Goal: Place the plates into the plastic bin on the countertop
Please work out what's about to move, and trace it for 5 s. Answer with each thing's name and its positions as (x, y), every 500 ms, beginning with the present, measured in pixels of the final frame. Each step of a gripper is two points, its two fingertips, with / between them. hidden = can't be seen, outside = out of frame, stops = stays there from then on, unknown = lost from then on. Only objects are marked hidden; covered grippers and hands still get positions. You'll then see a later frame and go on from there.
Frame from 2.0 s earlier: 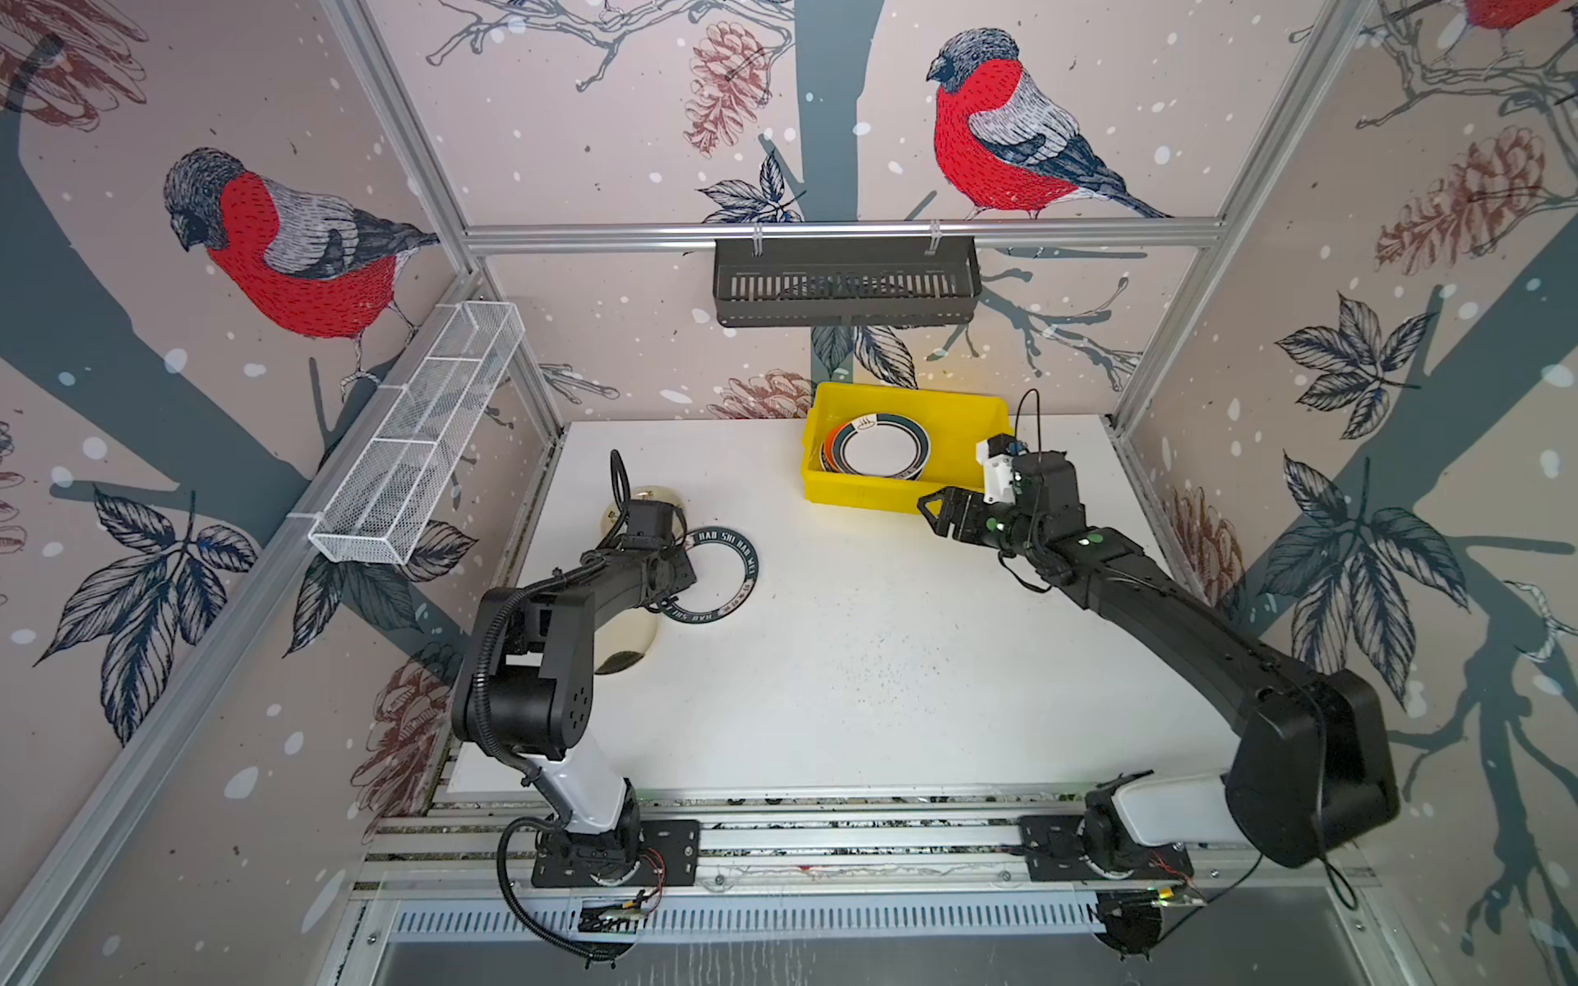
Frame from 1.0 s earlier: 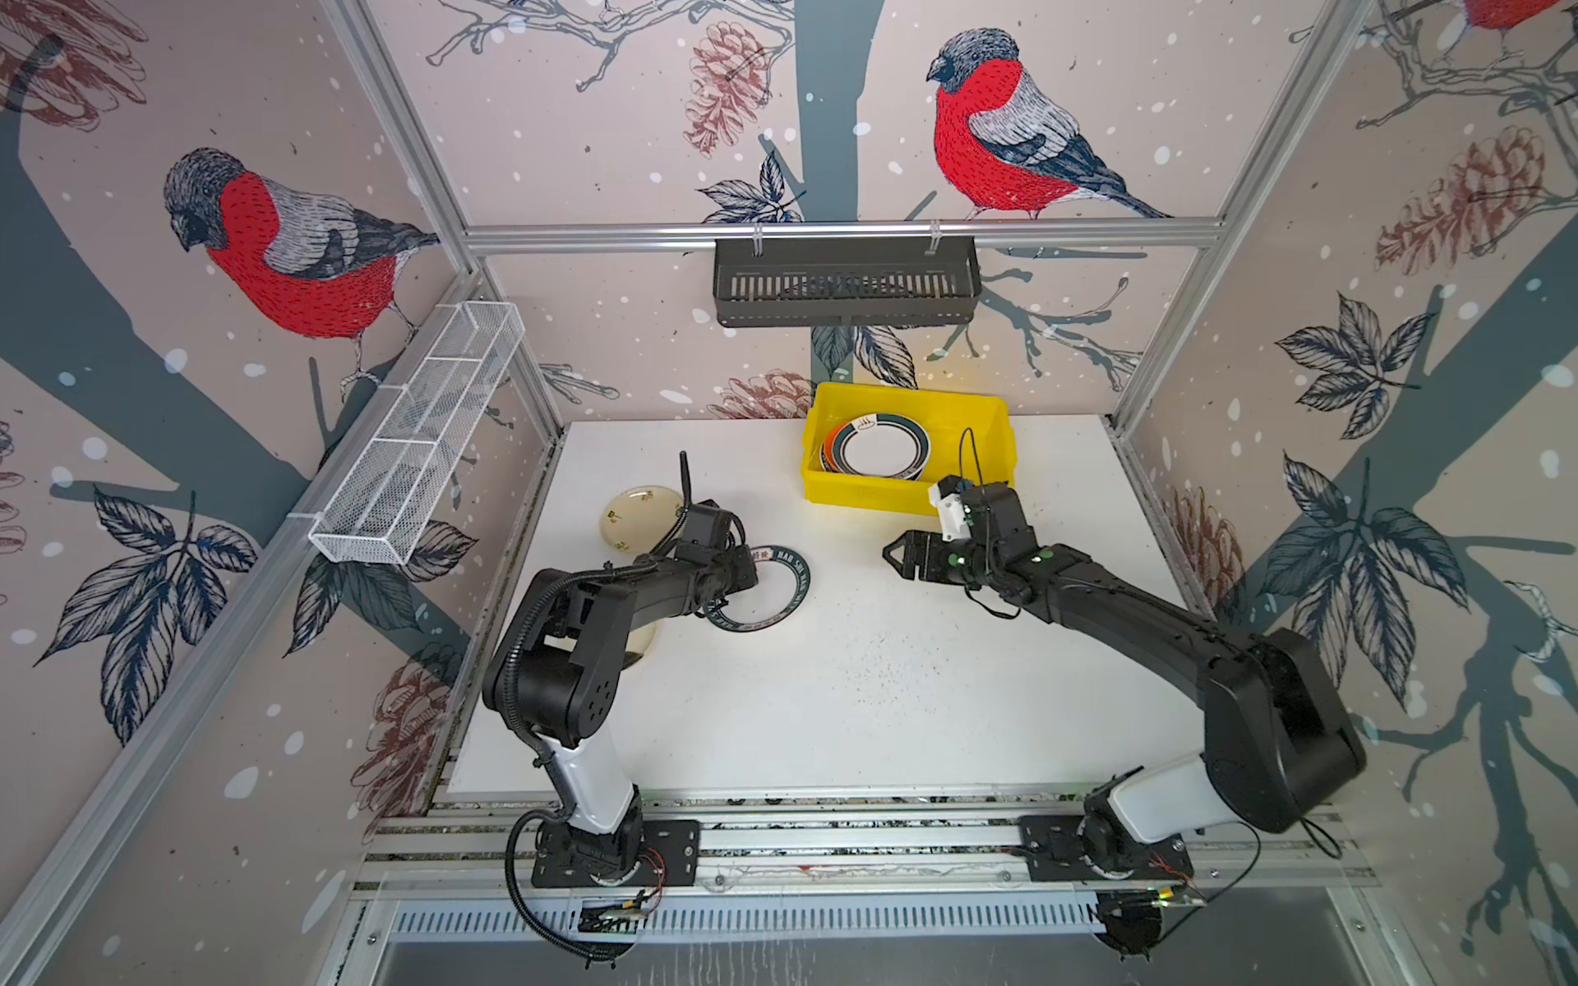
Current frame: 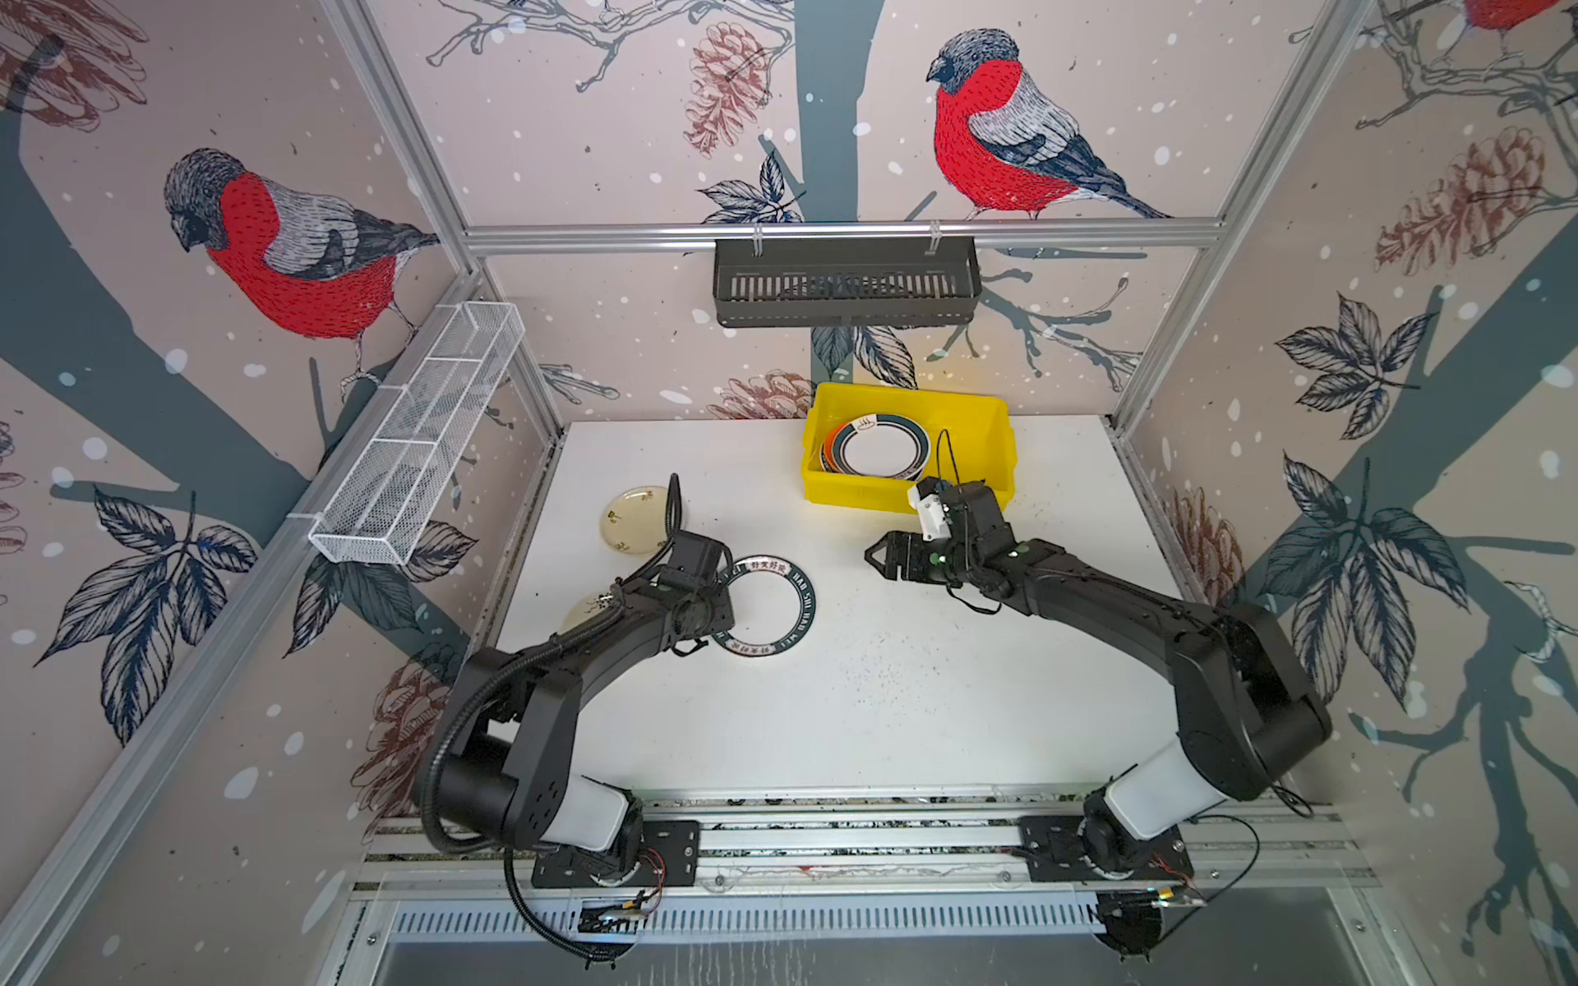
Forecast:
white plate with dark green rim: (759, 604) (759, 604) (759, 604) (761, 603) (769, 599) (781, 592) (788, 571) (796, 549) (824, 489) (850, 442) (863, 434)
robot's left gripper: (697, 615)/(723, 609) (680, 646)/(703, 636) (704, 644)/(722, 632) (713, 638)/(725, 630) (723, 620)/(731, 615) (734, 608)/(735, 607) (735, 602)/(737, 601) (739, 556)/(741, 556) (773, 493)/(775, 493) (807, 420)/(809, 420) (825, 423)/(827, 423)
robot's right gripper: (866, 555)/(903, 559) (857, 558)/(894, 561) (861, 559)/(897, 562) (861, 560)/(898, 563) (862, 561)/(899, 563) (863, 561)/(900, 563) (866, 559)/(904, 562) (886, 552)/(921, 556) (909, 534)/(934, 539) (945, 544)/(973, 546) (967, 555)/(997, 561)

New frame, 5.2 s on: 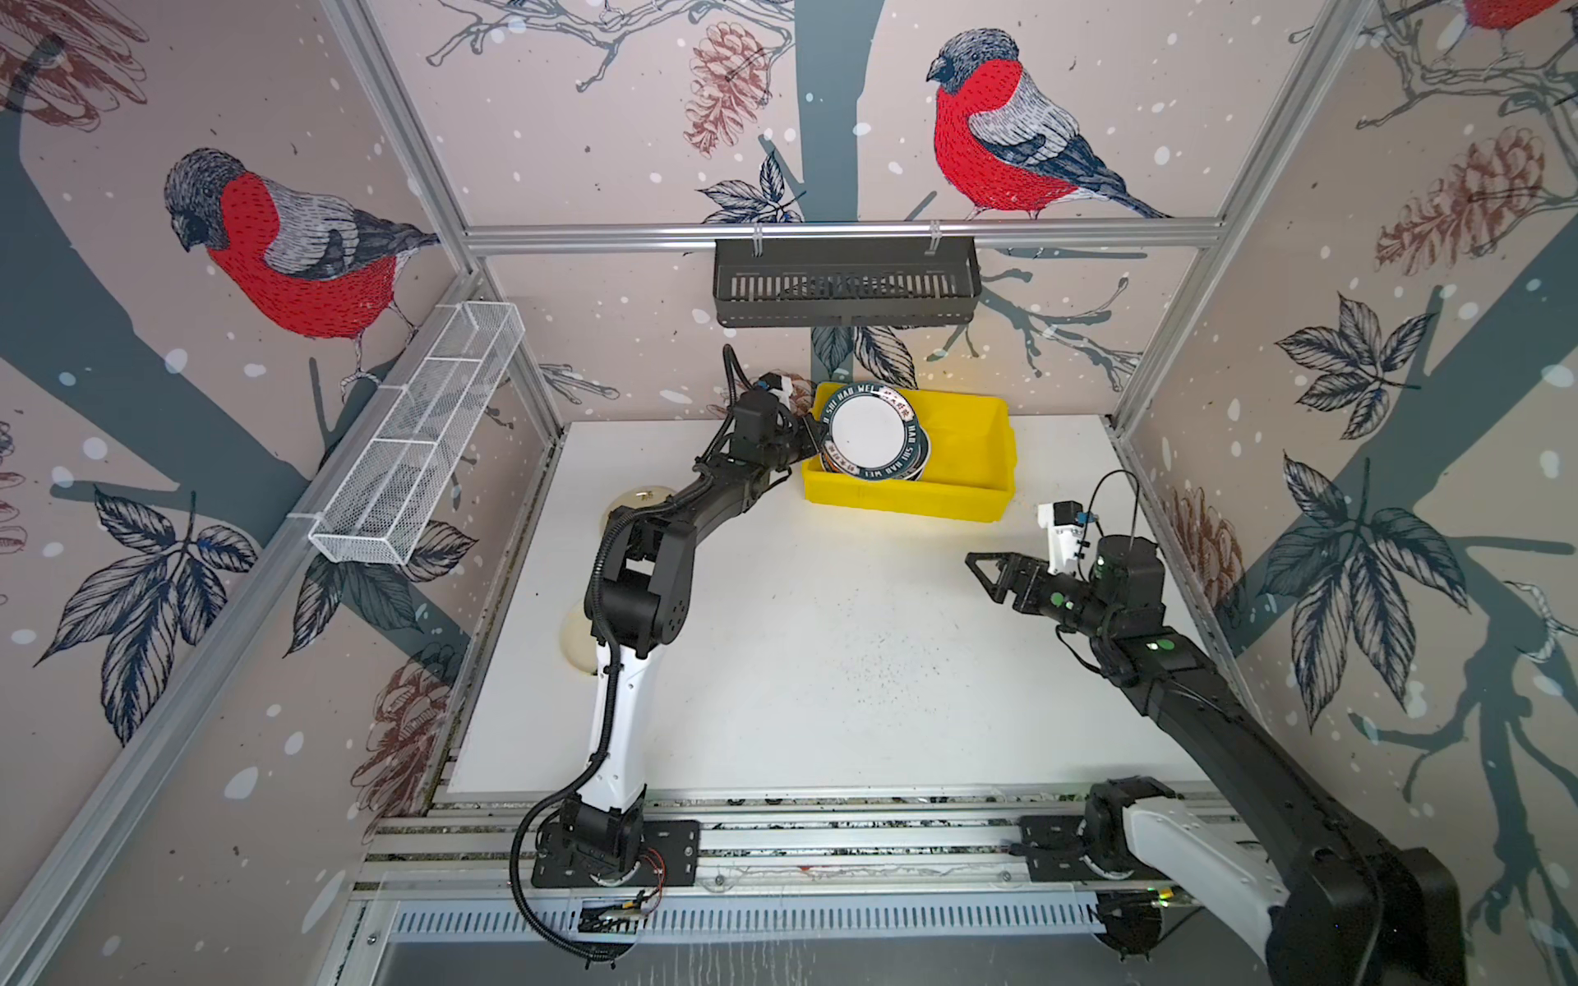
robot's left gripper: (827, 425)/(828, 424) (836, 429)/(838, 428) (823, 399)/(865, 392) (773, 430)/(823, 422) (652, 522)/(707, 499) (584, 619)/(627, 588) (534, 636)/(579, 606) (543, 632)/(589, 607) (560, 624)/(603, 603) (577, 628)/(620, 610) (603, 604)/(645, 589)
robot's right gripper: (969, 557)/(999, 564) (971, 561)/(1001, 568) (971, 561)/(1003, 569) (917, 577)/(955, 577) (806, 580)/(839, 574) (800, 570)/(829, 565) (838, 553)/(862, 549) (846, 558)/(872, 555) (856, 558)/(882, 556) stops

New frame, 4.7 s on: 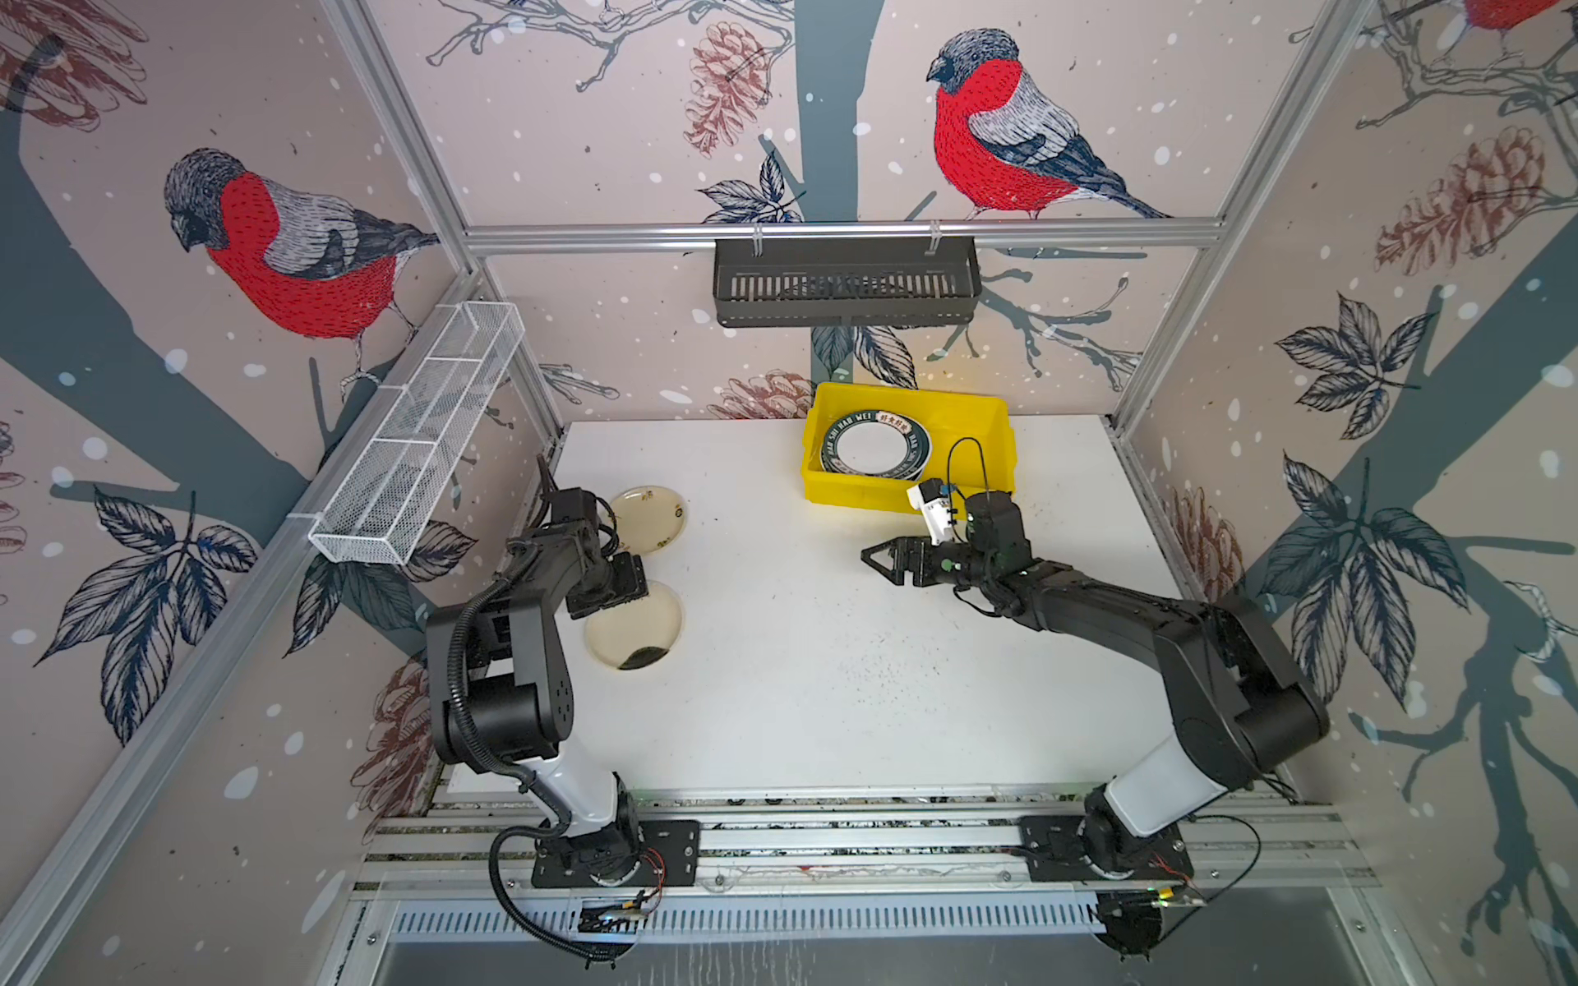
cream plate with dark patch: (634, 624) (634, 624) (635, 624) (652, 622) (720, 612) (773, 608) (804, 604) (804, 604) (804, 604) (809, 602) (819, 600)
robot's left gripper: (599, 604)/(641, 590) (585, 589)/(631, 573) (582, 615)/(630, 599) (602, 627)/(644, 611) (679, 607)/(706, 595) (733, 609)/(758, 598) (766, 593)/(788, 583) (759, 600)/(784, 592) (753, 616)/(776, 609) (767, 620)/(786, 613) (778, 620)/(793, 615)
robot's right gripper: (863, 555)/(890, 552) (864, 556)/(892, 554) (870, 551)/(899, 549) (873, 542)/(903, 540) (880, 553)/(911, 550) (878, 565)/(911, 563) (849, 573)/(886, 571) (813, 587)/(853, 582) (804, 597)/(844, 592) (807, 602)/(848, 597) (813, 608)/(854, 601)

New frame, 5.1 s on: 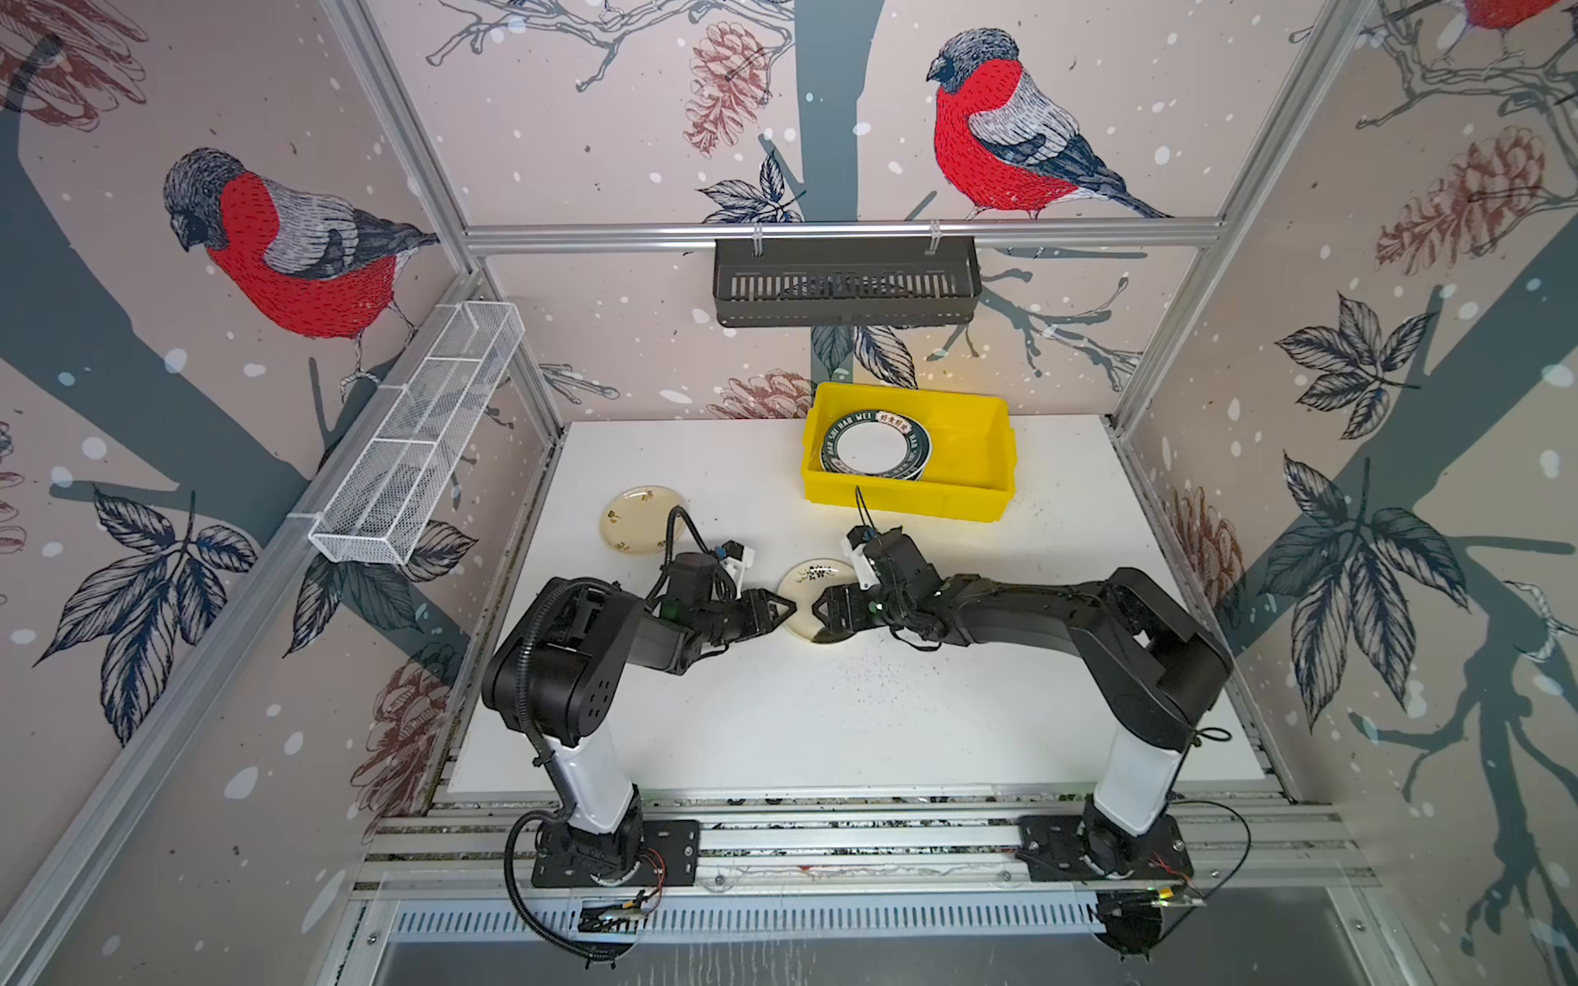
cream plate with dark patch: (821, 599) (825, 601) (824, 604) (823, 606) (821, 600) (825, 568) (842, 481) (862, 430) (866, 433) stops
robot's left gripper: (780, 620)/(794, 615) (785, 620)/(792, 617) (783, 621)/(785, 620) (783, 618)/(784, 617) (781, 606)/(783, 605) (785, 575)/(786, 574) (804, 483)/(805, 482) (829, 429)/(831, 428) (826, 436)/(837, 431) (809, 424)/(845, 414) (697, 472)/(739, 454)
robot's right gripper: (813, 609)/(853, 603) (812, 606)/(851, 599) (820, 599)/(859, 592) (828, 591)/(868, 585) (851, 576)/(894, 571) (873, 571)/(916, 567) (905, 552)/(947, 552) (940, 555)/(984, 559) (949, 552)/(994, 557) (939, 549)/(984, 553) (860, 534)/(902, 531)

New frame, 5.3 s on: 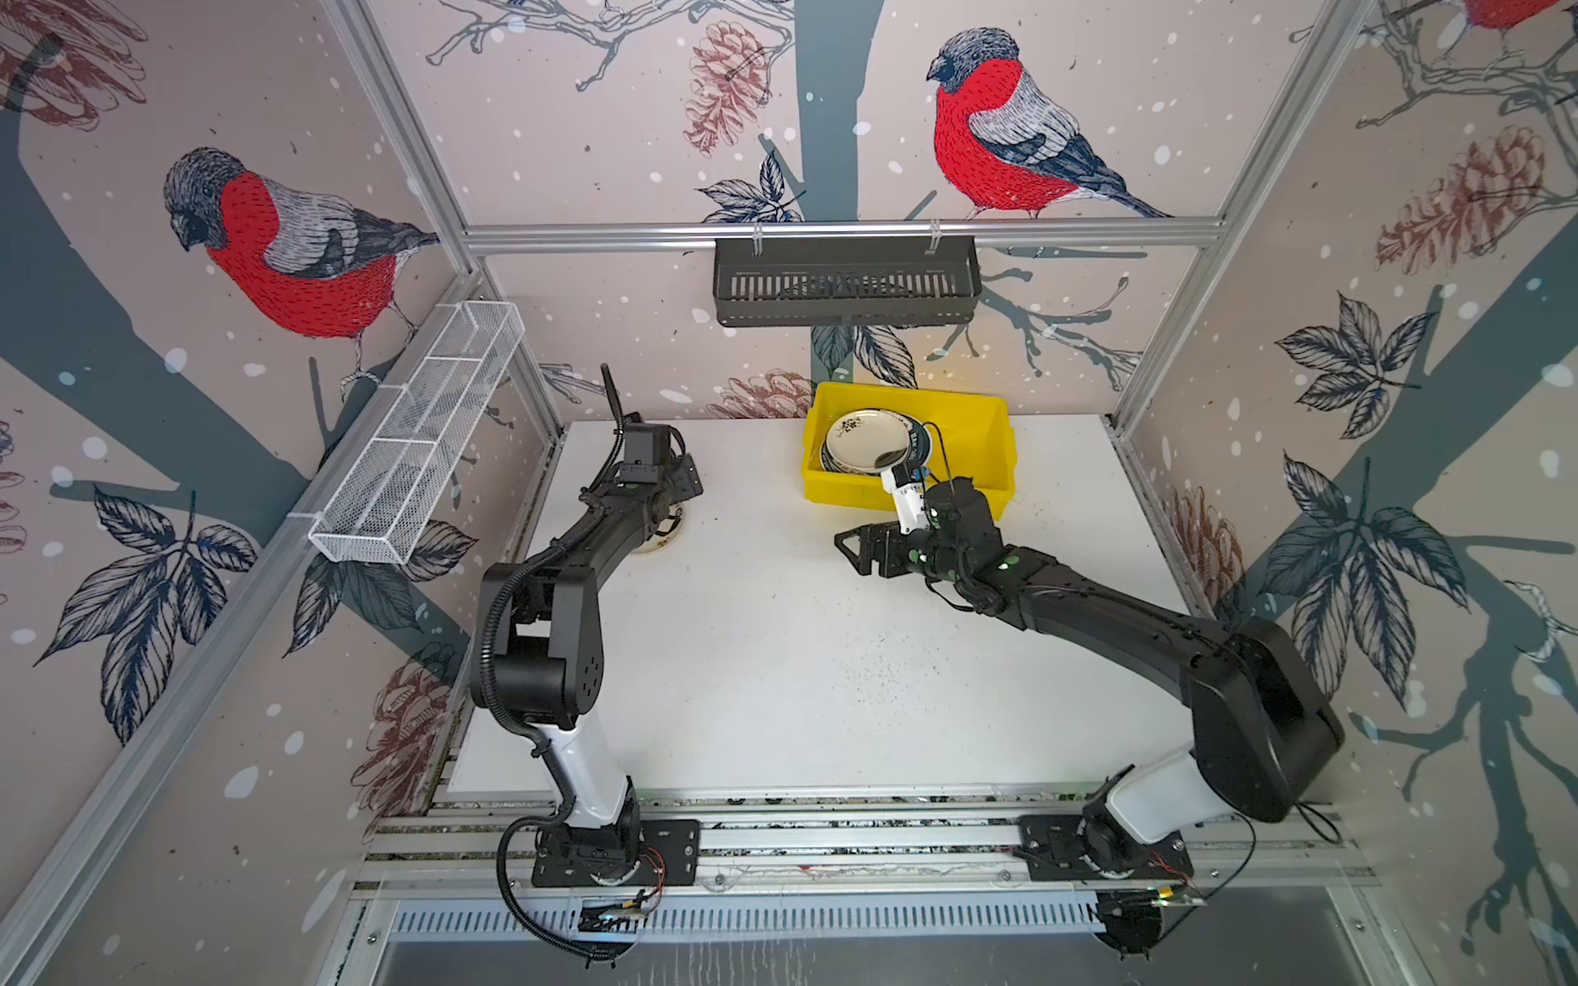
cream plate with small rim motifs: (644, 520) (644, 520) (644, 520) (644, 520) (648, 519) (660, 516) (701, 520) (737, 523) (756, 524) (772, 534) (782, 540)
robot's left gripper: (641, 486)/(685, 471) (588, 499)/(630, 484) (577, 502)/(619, 486) (579, 513)/(607, 499) (600, 515)/(624, 502) (621, 509)/(641, 502) (668, 515)/(685, 510) (704, 528)/(716, 524) (719, 534)/(728, 531) (737, 539)/(739, 538) (744, 544)/(746, 543)
robot's right gripper: (835, 540)/(876, 534) (843, 564)/(883, 555) (852, 566)/(892, 558) (866, 560)/(907, 553) (874, 562)/(916, 556) (880, 562)/(923, 558) stops

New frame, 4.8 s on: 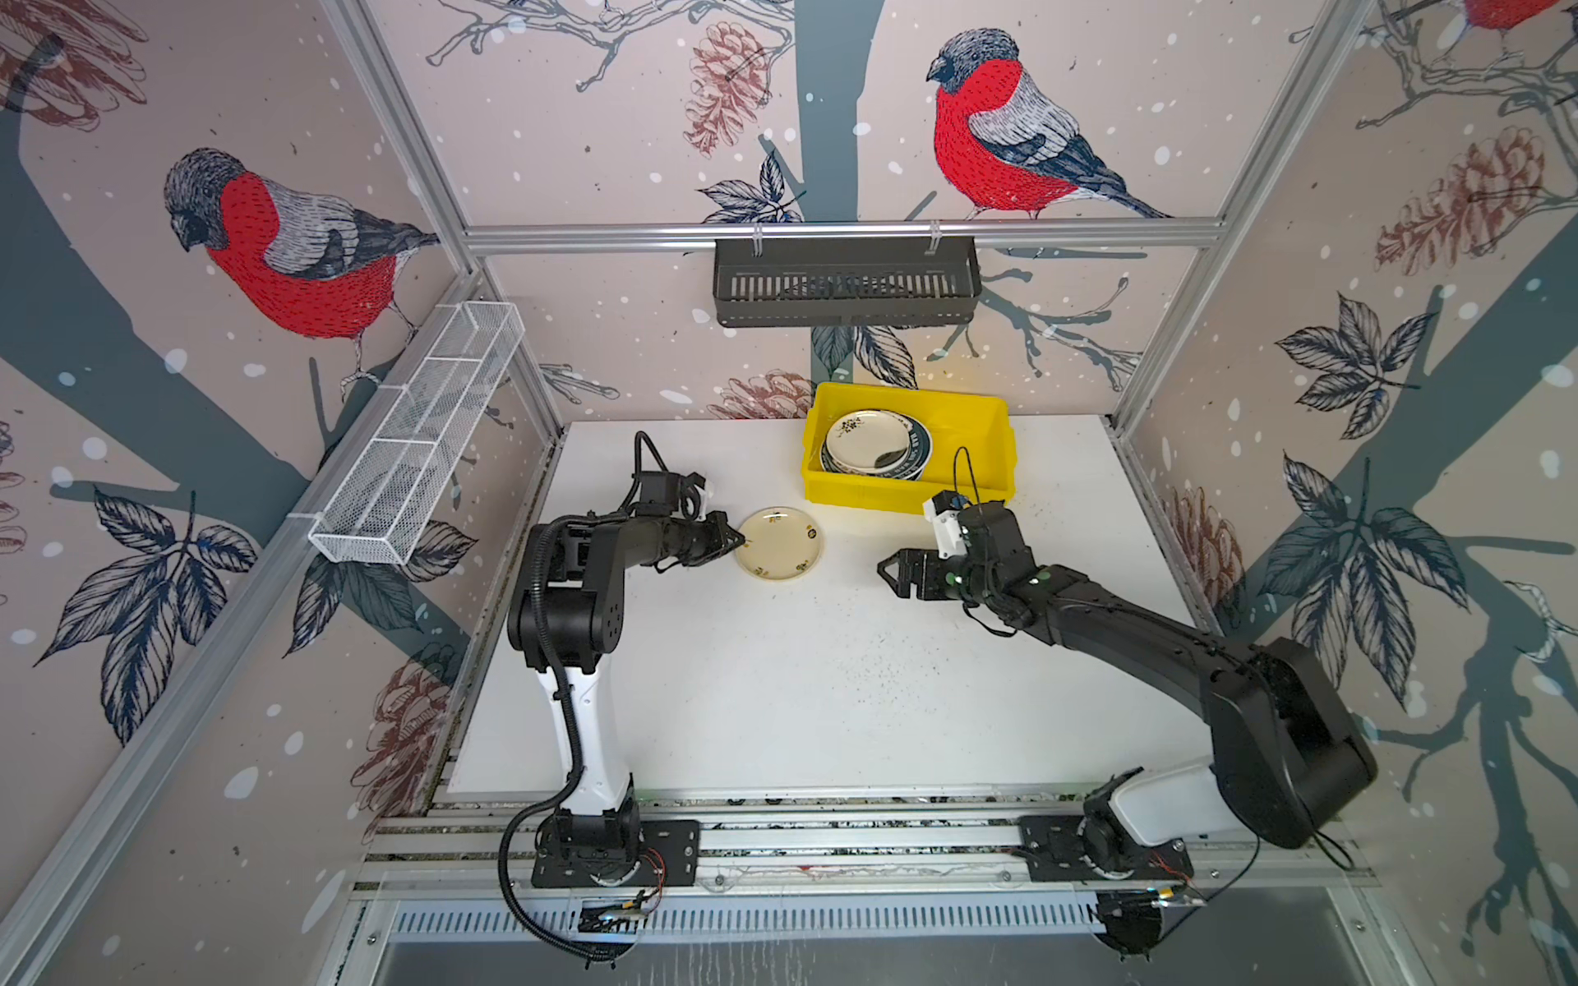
cream plate with small rim motifs: (779, 542) (784, 537) (809, 512) (833, 513) (847, 512) (859, 508) (863, 511) (881, 509) (916, 487) (924, 458) (909, 429)
robot's left gripper: (742, 541)/(744, 540) (748, 535)/(750, 534) (771, 508)/(773, 507) (789, 514)/(790, 513) (805, 514)/(806, 514) (817, 515)/(818, 515) (823, 519)/(836, 516) (808, 524)/(840, 517) (792, 516)/(830, 513) (764, 518)/(809, 519) (743, 530)/(791, 531)
robot's right gripper: (879, 567)/(922, 568) (869, 565)/(916, 563) (868, 556)/(911, 554) (857, 555)/(886, 551) (864, 546)/(878, 545) (886, 537)/(891, 537) (893, 538)/(896, 538) (918, 534)/(921, 534) (946, 516)/(949, 517) (964, 486)/(967, 488) (941, 443)/(944, 445)

